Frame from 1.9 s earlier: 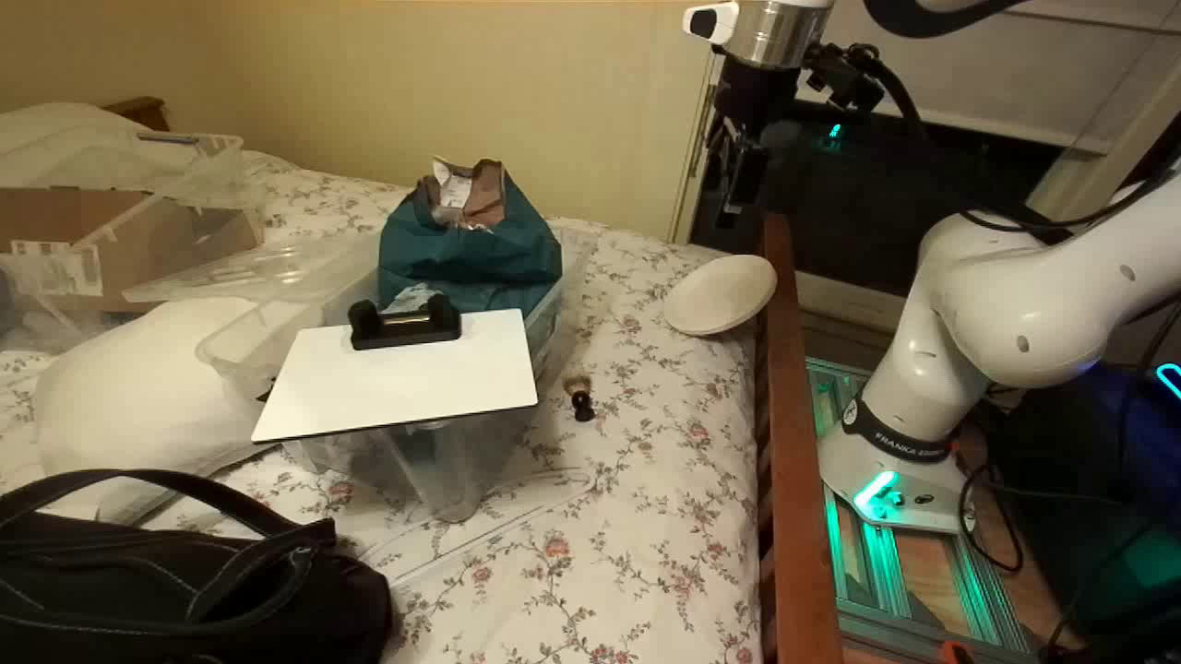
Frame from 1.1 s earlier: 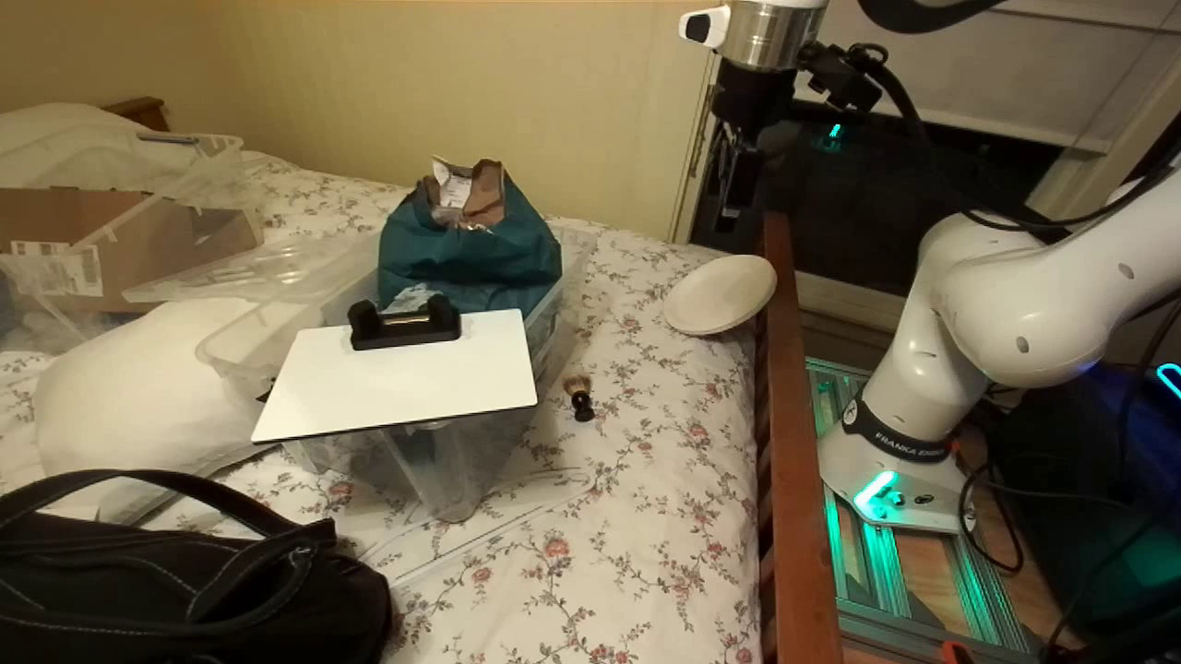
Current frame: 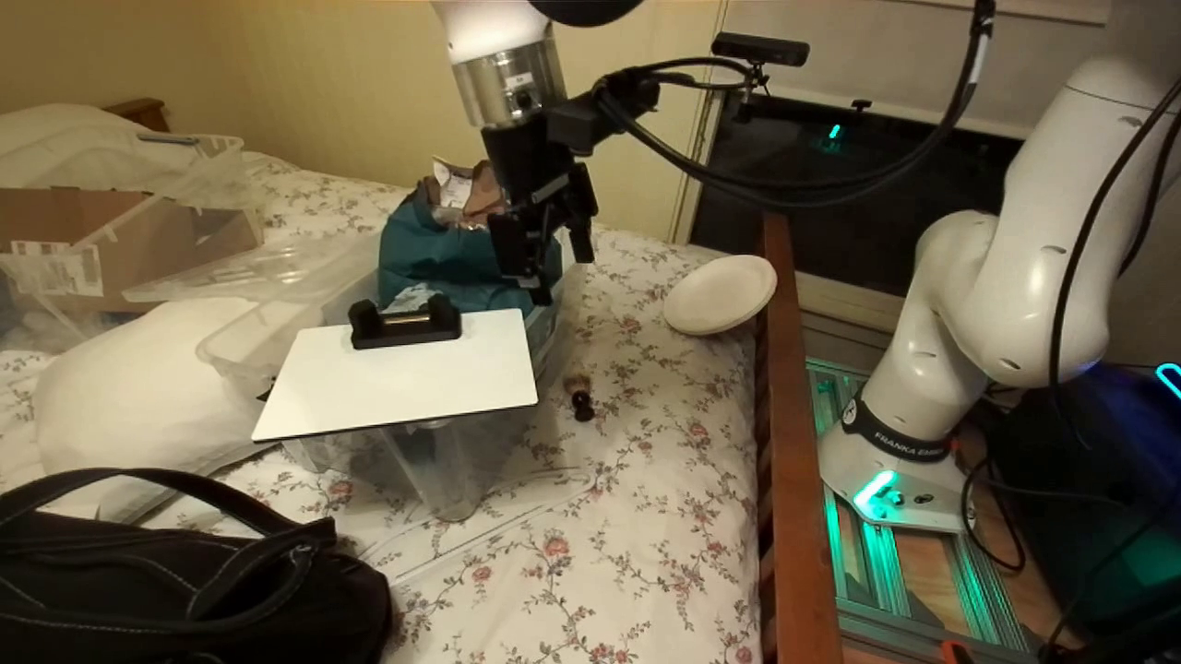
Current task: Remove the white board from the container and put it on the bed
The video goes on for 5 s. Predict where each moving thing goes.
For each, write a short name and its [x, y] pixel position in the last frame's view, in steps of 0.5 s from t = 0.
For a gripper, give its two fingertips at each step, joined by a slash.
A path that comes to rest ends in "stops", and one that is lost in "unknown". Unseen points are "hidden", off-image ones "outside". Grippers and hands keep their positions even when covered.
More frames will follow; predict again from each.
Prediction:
gripper: [586, 260]/[547, 301] [524, 285]/[480, 321] [515, 287]/[470, 322] [485, 294]/[435, 323] [468, 303]/[422, 328] [464, 294]/[429, 315] [465, 297]/[429, 320] [455, 308]/[432, 323] [449, 314]/[434, 324] [455, 313]/[440, 323] [456, 296]/[439, 304]

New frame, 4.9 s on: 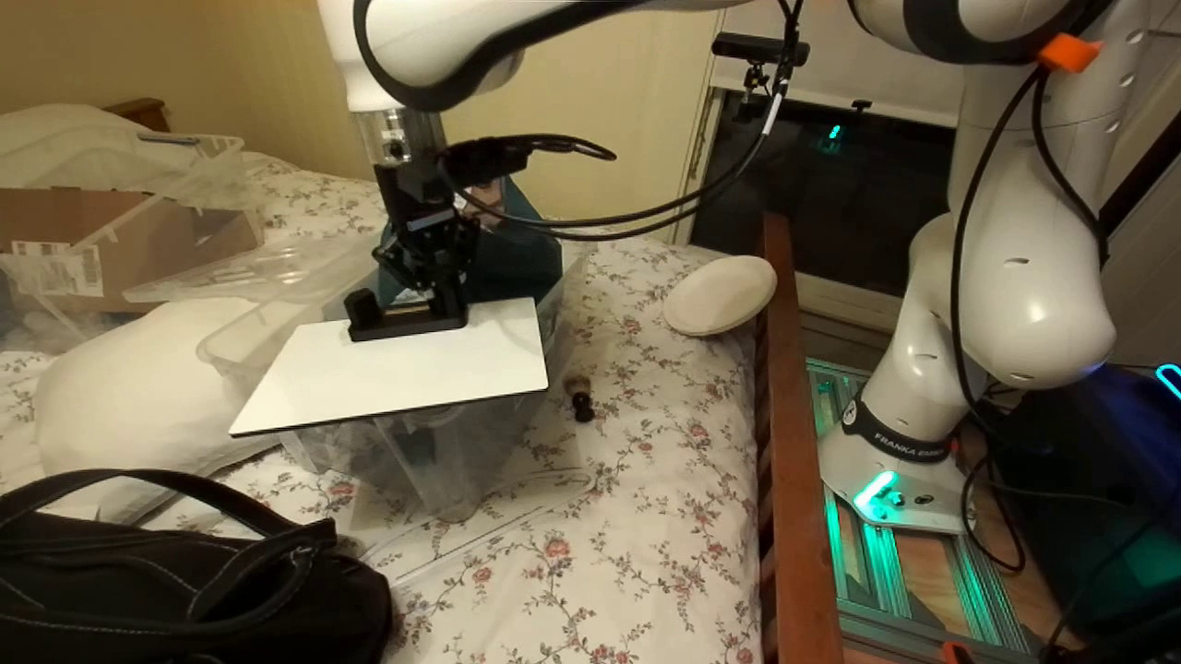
white board with black handle: [399, 360] [410, 362] [465, 454] [515, 511] [546, 560] [577, 605] [589, 628] [590, 640] [592, 650] hidden hidden
gripper: [458, 301]/[441, 310] [464, 284]/[450, 294] [483, 341]/[478, 355] [494, 411]/[499, 429] [489, 436]/[494, 454] [494, 555]/[503, 581] [514, 596]/[521, 626] [484, 629]/[487, 660] [488, 638]/outside outside outside

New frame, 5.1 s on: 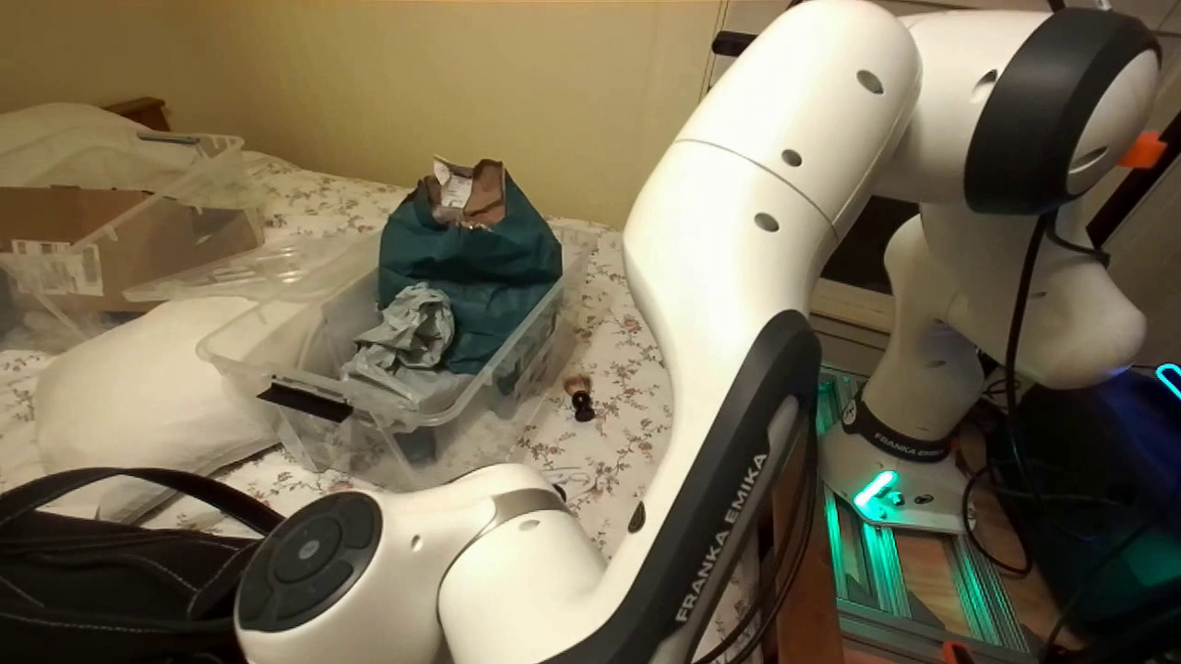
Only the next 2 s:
gripper: outside outside [427, 625]/outside [491, 486]/[496, 565] [567, 405]/[564, 469]

